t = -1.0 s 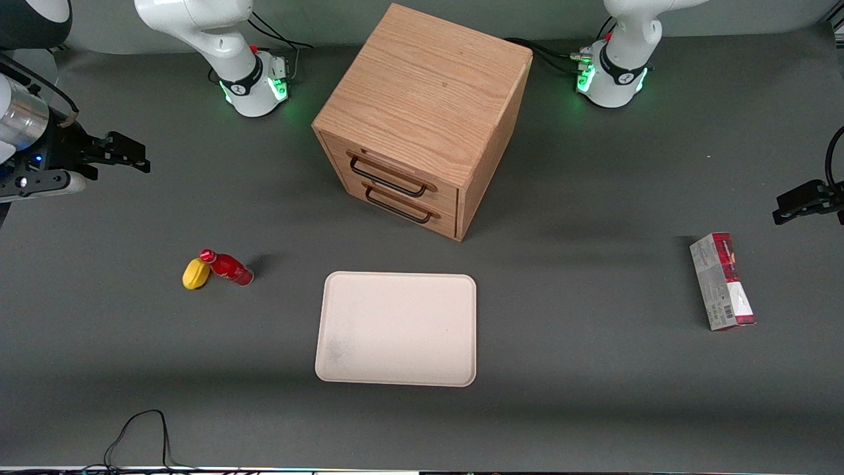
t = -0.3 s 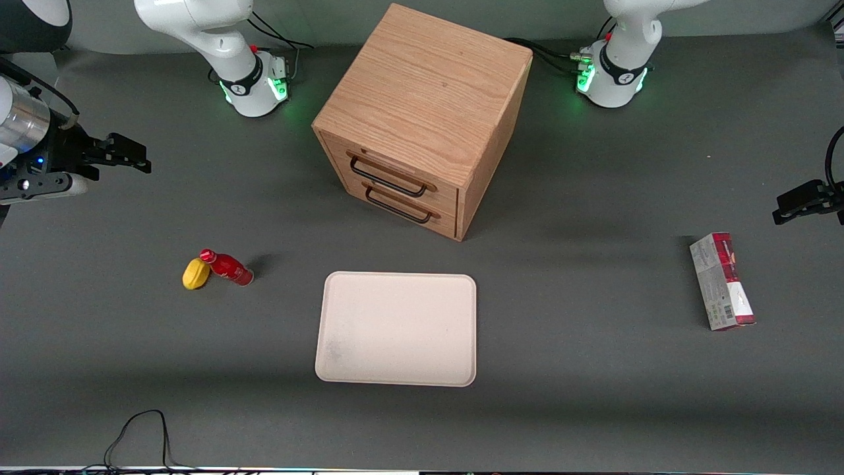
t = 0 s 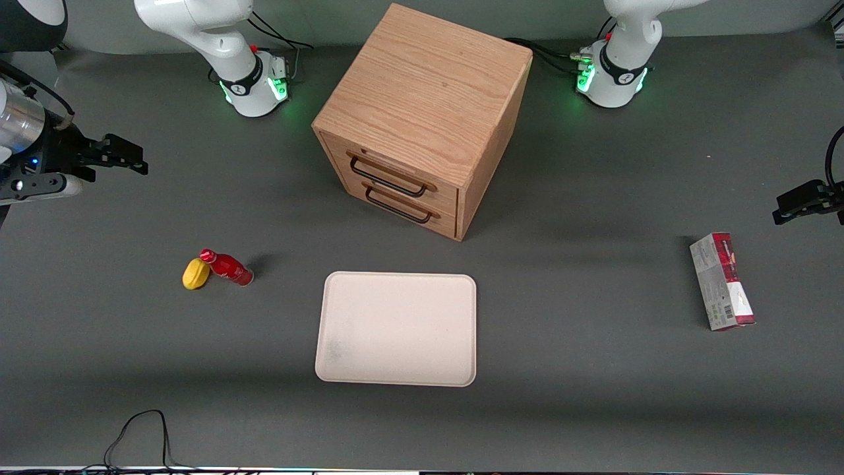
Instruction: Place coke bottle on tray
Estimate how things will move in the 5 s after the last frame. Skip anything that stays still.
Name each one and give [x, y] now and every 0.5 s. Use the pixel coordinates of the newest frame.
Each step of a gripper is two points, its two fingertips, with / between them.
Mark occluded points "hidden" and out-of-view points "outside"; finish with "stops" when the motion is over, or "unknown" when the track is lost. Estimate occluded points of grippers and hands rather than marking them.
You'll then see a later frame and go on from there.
red coke bottle: [229, 269] [229, 269] [229, 269] [229, 269] [229, 269] [229, 269] [229, 269] [229, 269] [229, 265] [200, 245] [162, 232]
gripper: [97, 177]/[145, 170] [86, 212]/[137, 206] [89, 224]/[138, 218] [119, 237]/[162, 232] [168, 240]/[205, 235] [183, 254]/[220, 249] [187, 257]/[222, 252] [199, 258]/[216, 255] [202, 257]/[214, 255] [167, 237]/[180, 235] [118, 220]/[134, 218]

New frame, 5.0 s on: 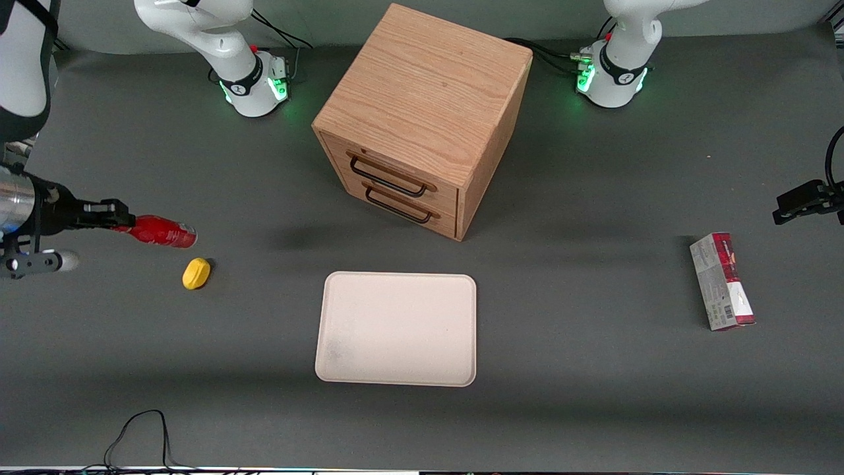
red coke bottle: [160, 231] [203, 273] [282, 309] [315, 337] [320, 342] [324, 343] stops
gripper: [117, 223]/[133, 221] [173, 272]/[189, 274] [265, 310]/[279, 313] [294, 328]/[307, 331] [298, 334]/[311, 338] [304, 334]/[317, 338] [306, 334]/[319, 338] [298, 333]/[326, 342] [292, 331]/[330, 343] [283, 325]/[323, 338] [204, 289]/[249, 291]

